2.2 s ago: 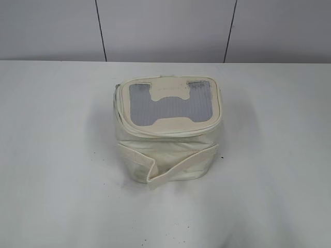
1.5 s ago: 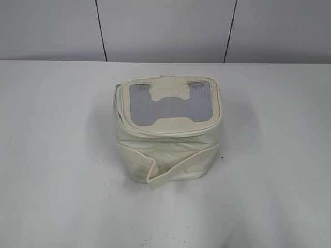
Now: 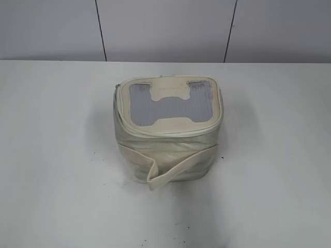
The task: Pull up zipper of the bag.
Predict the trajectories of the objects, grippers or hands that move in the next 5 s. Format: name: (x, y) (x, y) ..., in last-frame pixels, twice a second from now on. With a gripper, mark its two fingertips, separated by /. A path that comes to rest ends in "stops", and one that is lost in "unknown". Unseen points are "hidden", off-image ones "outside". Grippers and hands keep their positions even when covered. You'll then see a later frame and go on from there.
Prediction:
metal zipper pull with ring: (117, 87) (117, 87) (117, 87) (117, 87) (117, 86) (117, 85) (118, 84) (119, 83) stops
robot's left gripper: outside (55, 96)/(67, 96) (81, 97)/(92, 98) (84, 81)/(93, 83) (86, 88)/(95, 90) (85, 79)/(97, 87) (103, 80)/(114, 95) (109, 75)/(118, 87) (117, 85)/(120, 91) (114, 97)/(114, 97) (99, 104)/(100, 105)
robot's right gripper: outside (269, 17)/(289, 16) (167, 44)/(177, 34) (135, 83)/(144, 71) (141, 91)/(144, 86) (143, 87)/(144, 86) (142, 88)/(143, 87) (142, 88)/(143, 87) (145, 87)/(146, 86) (149, 85)/(151, 84) (148, 85)/(150, 84)

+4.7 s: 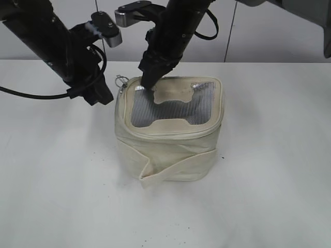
robot's left gripper: (110, 100)/(110, 100) (95, 98)/(100, 105) (82, 83)/(95, 90) (91, 70)/(99, 81) (99, 74)/(107, 86) (101, 80)/(108, 92) (100, 73)/(111, 89) (111, 62)/(115, 86) (116, 69)/(116, 92) (128, 68)/(126, 92) (126, 72)/(124, 90)
robot's right gripper: (149, 85)/(151, 84) (144, 85)/(153, 78) (152, 68)/(163, 57) (147, 68)/(157, 57) (144, 85)/(152, 76) (147, 83)/(148, 82) (147, 83)/(148, 82) (148, 83)/(149, 82) (152, 82)/(152, 81) (149, 84)/(150, 83) (147, 84)/(148, 83)

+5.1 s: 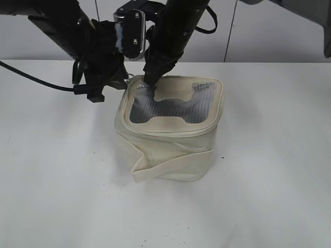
metal zipper pull with ring: (127, 79) (123, 76) (119, 77) (121, 79) (121, 80) (118, 84) stops
robot's left gripper: (126, 77)/(125, 86) (115, 81)/(115, 81) (116, 83)/(116, 88) (120, 76)/(122, 90) (122, 73)/(123, 90) (121, 71)/(122, 88) (119, 65)/(120, 83) (91, 50)/(98, 64) (103, 69)/(110, 83) (102, 69)/(110, 85) (108, 64)/(114, 82)
robot's right gripper: (147, 84)/(148, 83) (143, 79)/(143, 78) (140, 79)/(141, 78) (142, 80)/(142, 79) (145, 80)/(146, 79) (141, 83)/(155, 72) (152, 78)/(167, 68) (150, 80)/(161, 66) (148, 88)/(155, 78) (149, 85)/(150, 83) (149, 85)/(150, 83)

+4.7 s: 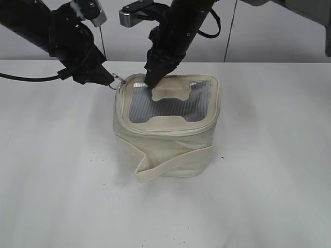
metal zipper pull with ring: (116, 82) (116, 86) (124, 79) (121, 82) (117, 86) (119, 85) (123, 82) stops
robot's left gripper: (101, 62)/(108, 80) (109, 63)/(116, 82) (115, 74)/(118, 83) (114, 81)/(114, 81) (100, 76)/(102, 83) (112, 73)/(117, 95) (117, 84)/(118, 87) (104, 89)/(104, 89) (106, 89)/(106, 89) (106, 81)/(111, 90) (106, 71)/(114, 87)
robot's right gripper: (149, 85)/(150, 83) (149, 85)/(150, 83) (149, 85)/(150, 84) (150, 85)/(151, 84) (152, 84)/(153, 83) (153, 84)/(154, 83) (155, 83)/(156, 83) (160, 81)/(161, 80) (157, 81)/(158, 80) (160, 76)/(169, 70) (161, 75)/(170, 69)

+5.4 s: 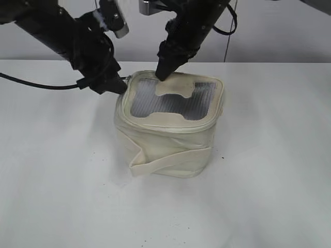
cream bag with mesh lid: (168, 123) (168, 123) (168, 123) (168, 123) (168, 123) (168, 123) (167, 123) (167, 123) (169, 123) (171, 123) (176, 123)
metal zipper pull with ring: (123, 82) (120, 85) (118, 88) (117, 87) (116, 86) (114, 88) (109, 93) (104, 102) (118, 126) (135, 143) (155, 140)
robot's left gripper: (116, 70)/(122, 88) (120, 80)/(120, 82) (108, 98)/(108, 98) (100, 91)/(100, 92) (96, 80)/(101, 97) (106, 75)/(110, 93) (115, 85)/(115, 86) (102, 99)/(102, 99) (95, 131)/(95, 131) (152, 139)/(152, 139) (177, 136)/(177, 136)

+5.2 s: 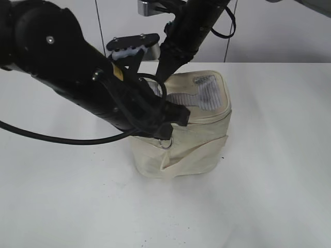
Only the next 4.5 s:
cream bag with mesh lid: (178, 123) (179, 123) (179, 123) (179, 123) (179, 123) (179, 123) (179, 124) (179, 125) (173, 123) (171, 122)
metal zipper pull with ring: (165, 139) (177, 135) (182, 139) (183, 143) (182, 142) (182, 142) (183, 144) stops
robot's left gripper: (168, 132)/(168, 132) (175, 127)/(175, 127) (184, 131)/(185, 131) (141, 88)/(165, 96) (117, 29)/(138, 40) (167, 61)/(181, 72) (177, 74)/(191, 86) (182, 84)/(183, 85) (167, 81)/(168, 82) (172, 80)/(173, 82)
robot's right gripper: (161, 78)/(162, 77) (161, 77)/(162, 77) (160, 78)/(161, 78) (155, 74)/(168, 69) (200, 43)/(214, 38) (250, 70)/(262, 68) (247, 100)/(257, 100) (236, 109)/(245, 107) (230, 106)/(239, 105) (220, 106)/(228, 103)

